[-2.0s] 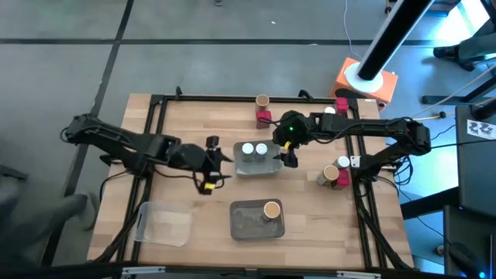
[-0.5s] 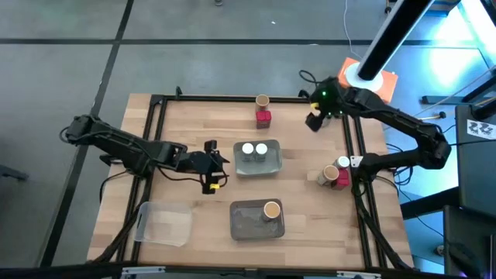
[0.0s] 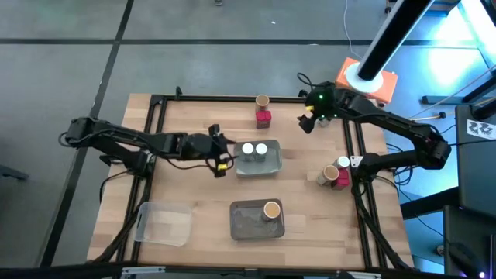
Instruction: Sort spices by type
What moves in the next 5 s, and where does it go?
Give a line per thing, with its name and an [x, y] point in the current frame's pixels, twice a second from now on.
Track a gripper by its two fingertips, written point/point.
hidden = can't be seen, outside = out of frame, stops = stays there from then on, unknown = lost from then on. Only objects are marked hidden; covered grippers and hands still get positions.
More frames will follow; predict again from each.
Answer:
robot's left gripper: [238, 143]/[239, 154] [241, 114]/[246, 126] [248, 90]/[253, 102] [257, 86]/[261, 98] [262, 92]/[265, 104] [262, 94]/[265, 106] [262, 97]/[265, 108] [262, 99]/[264, 110] [262, 98]/[263, 109] [262, 92]/[263, 104] [267, 103]/[267, 116]
robot's right gripper: [298, 118]/[307, 106] [290, 116]/[299, 103] [286, 108]/[294, 94] [284, 112]/[292, 99] stops

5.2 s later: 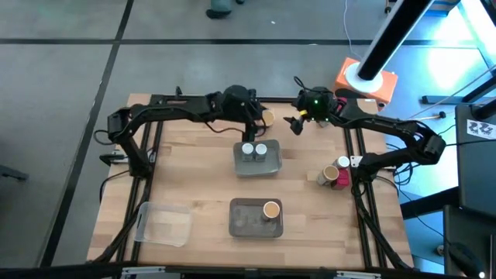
tan-lidded spice jar: [266, 121] [266, 148] [262, 176] [257, 204] [254, 208] stops
robot's left gripper: [268, 112]/[267, 125] [268, 139]/[267, 153] [264, 167]/[263, 182] [259, 195]/[260, 211] [256, 202]/[257, 216] [255, 199]/[258, 215] [256, 194]/[258, 212] [255, 164]/[261, 182] [254, 139]/[261, 155] [250, 128]/[255, 143] [243, 118]/[247, 133]
robot's right gripper: [283, 119]/[291, 106] [284, 130]/[290, 115] [280, 135]/[285, 120] [276, 136]/[280, 120] [277, 144]/[280, 129] [277, 146]/[280, 130] [277, 146]/[280, 130] [277, 146]/[280, 130] [277, 147]/[280, 131] [278, 145]/[282, 129] [275, 135]/[280, 118]

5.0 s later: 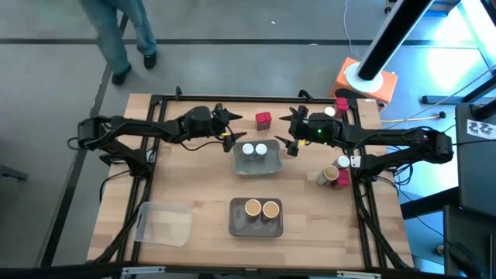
red-lidded square spice container: [263, 120] [263, 120] [263, 120] [263, 120] [263, 120] [263, 121] [262, 122] [263, 119] [262, 116] [257, 124] [252, 129]
robot's right gripper: [275, 135]/[280, 118] [275, 127]/[281, 112] [272, 113]/[278, 99] [266, 124]/[268, 110] [262, 124]/[265, 111] [262, 127]/[264, 114] [263, 124]/[264, 115] [263, 120]/[265, 112] [264, 116]/[266, 108] [257, 126]/[257, 117] [252, 132]/[252, 123]

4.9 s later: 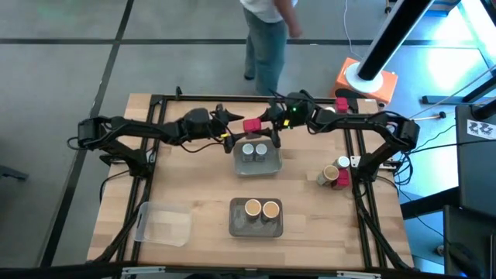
red-lidded square spice container: [252, 129] [250, 131] [251, 132] [251, 132] [251, 133] [246, 136] [231, 157] [215, 182] [192, 202] [177, 213] [164, 219]
robot's left gripper: [244, 119]/[248, 133] [247, 120]/[251, 135] [245, 122]/[249, 137] [248, 127]/[250, 139] [248, 128]/[249, 137] [243, 131]/[245, 141] [230, 151]/[232, 161] [212, 180]/[216, 189] [187, 204]/[194, 212] [172, 216]/[180, 222] [155, 222]/[164, 227]
robot's right gripper: [252, 131]/[252, 122] [251, 134]/[251, 125] [251, 136]/[251, 127] [251, 138]/[250, 129] [251, 136]/[251, 127] [252, 141]/[252, 127] [267, 147]/[267, 128] [285, 152]/[286, 135] [289, 154]/[291, 137] stops

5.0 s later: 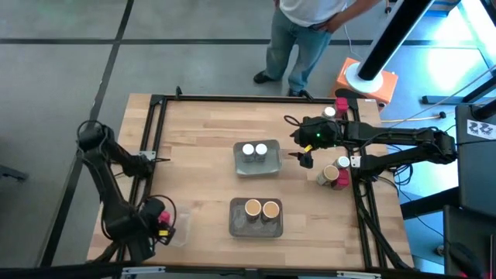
white-lidded spice jar: [327, 117] [327, 117] [327, 117] [327, 117] [327, 117] hidden [327, 117] [327, 117] [327, 117] [326, 117] [311, 122]
robot's left gripper: [155, 222]/[164, 227] [153, 215]/[162, 220] [147, 218]/[159, 226] [181, 195]/[191, 204] [206, 163]/[214, 176] [219, 154]/[224, 167] [233, 139]/[237, 152] [232, 127]/[237, 140] stops
robot's right gripper: [288, 153]/[290, 136] [288, 153]/[290, 136] [288, 153]/[290, 136] [288, 153]/[290, 137] [299, 135]/[306, 119] [319, 118]/[330, 106] [323, 118]/[334, 108] [324, 115]/[336, 106] [323, 115]/[336, 107] [321, 119]/[330, 114] [315, 116]/[321, 110]

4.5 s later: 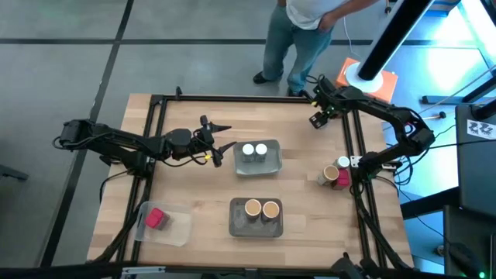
white-lidded spice jar: [326, 117] [311, 122] [295, 127] [287, 134] [281, 141] [275, 149] [271, 152] stops
robot's right gripper: [321, 119]/[330, 114] [315, 116]/[321, 110] [296, 125]/[300, 116] [286, 147]/[286, 137] [278, 154]/[277, 144] [273, 155]/[273, 145] [272, 156]/[272, 147] [274, 158]/[274, 141] [285, 144]/[288, 125] [307, 119]/[316, 103] [324, 106]/[338, 95]

